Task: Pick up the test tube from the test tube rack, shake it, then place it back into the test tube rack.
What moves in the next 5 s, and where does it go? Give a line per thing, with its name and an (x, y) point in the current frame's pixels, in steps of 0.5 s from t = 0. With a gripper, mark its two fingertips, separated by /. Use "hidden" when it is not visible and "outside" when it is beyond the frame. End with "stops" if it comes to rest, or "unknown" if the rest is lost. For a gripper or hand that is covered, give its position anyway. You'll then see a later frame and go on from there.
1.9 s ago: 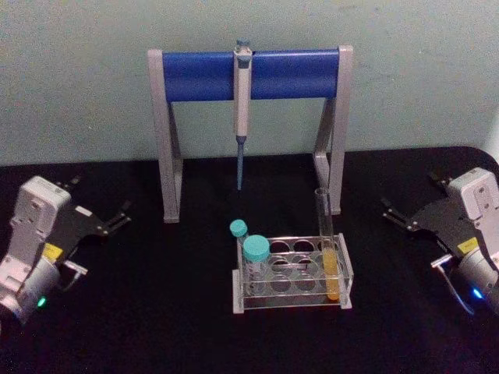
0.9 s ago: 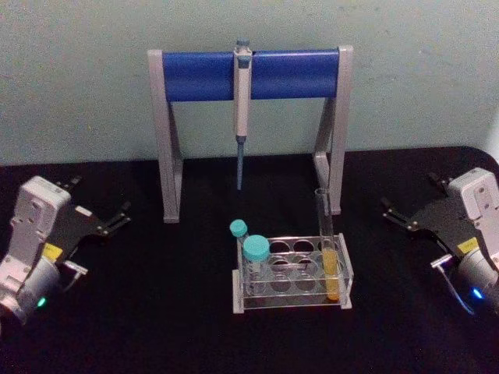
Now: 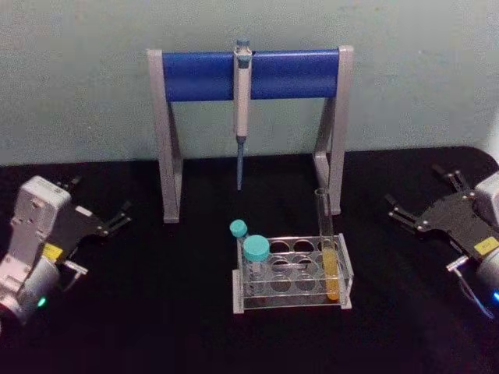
robot's right gripper: (391, 197)/(436, 168) (371, 215)/(412, 178) (337, 224)/(371, 186) (320, 227)/(352, 193) (313, 231)/(343, 199) (313, 229)/(340, 199) (312, 236)/(338, 206) (314, 233)/(341, 203) (314, 232)/(341, 202) (314, 233)/(341, 202) (317, 227)/(335, 206)

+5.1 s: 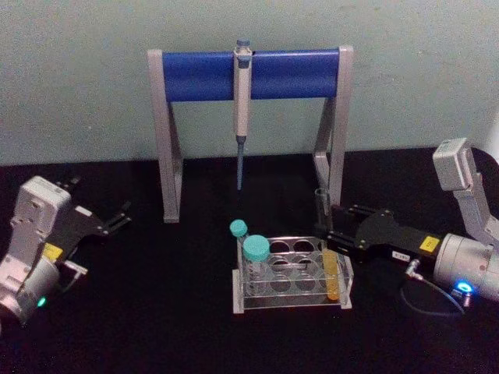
glass test tube with yellow liquid: (327, 245) (330, 243) (331, 243) (334, 219) (339, 189) (342, 167) (343, 176) (343, 185) (346, 177) (351, 157) (351, 165)
robot's right gripper: (319, 225)/(334, 208) (325, 221)/(331, 213) (325, 221)/(331, 213) (324, 214)/(330, 207) (336, 178)/(343, 170) (340, 143)/(348, 136) (341, 142)/(350, 134) (332, 157)/(339, 149) (368, 163)/(376, 154) (363, 129)/(372, 121) (347, 144)/(354, 137)

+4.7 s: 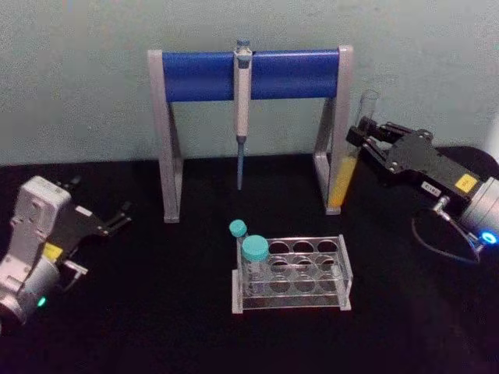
glass test tube with yellow liquid: (352, 149) (349, 175) (366, 153) (335, 150) (348, 156) (360, 162) (340, 170) (319, 178) (326, 186) (332, 194) (337, 203)
robot's right gripper: (355, 128)/(363, 121) (350, 153)/(357, 146) (364, 132)/(373, 125) (339, 128)/(346, 122) (333, 156)/(339, 148) (360, 141)/(368, 134) (336, 132)/(344, 125) (320, 158)/(326, 149) (342, 159)/(349, 150) (337, 166)/(344, 157) (335, 184)/(341, 174)

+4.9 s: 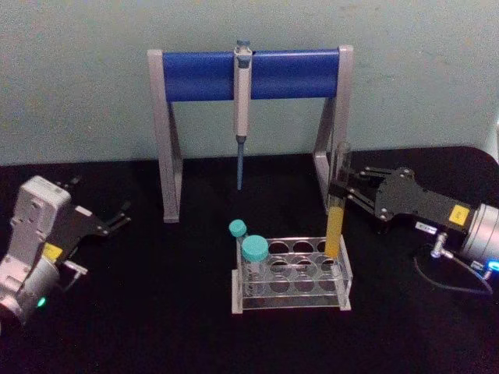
glass test tube with yellow liquid: (338, 200) (337, 213) (336, 220) (334, 226) (333, 234) (332, 237) (331, 240) (331, 243) stops
robot's right gripper: (335, 180)/(341, 171) (334, 193)/(340, 184) (332, 200)/(338, 191) (330, 207)/(336, 198) (329, 214)/(335, 205) (327, 216)/(333, 207) (326, 222)/(332, 213) stops

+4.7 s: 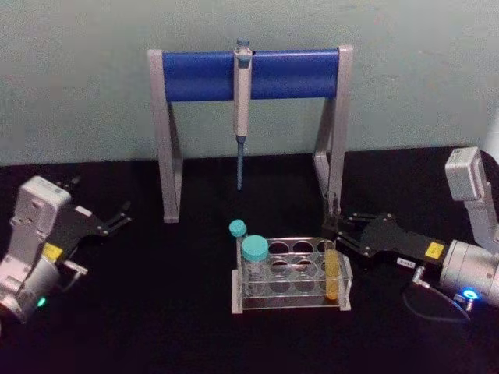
robot's right gripper: (326, 225)/(332, 217) (326, 225)/(332, 217) (321, 230)/(334, 212) (316, 238)/(340, 205) (316, 238)/(341, 205) (334, 214)/(362, 181) (381, 191)/(421, 167) (380, 218)/(420, 199) stops

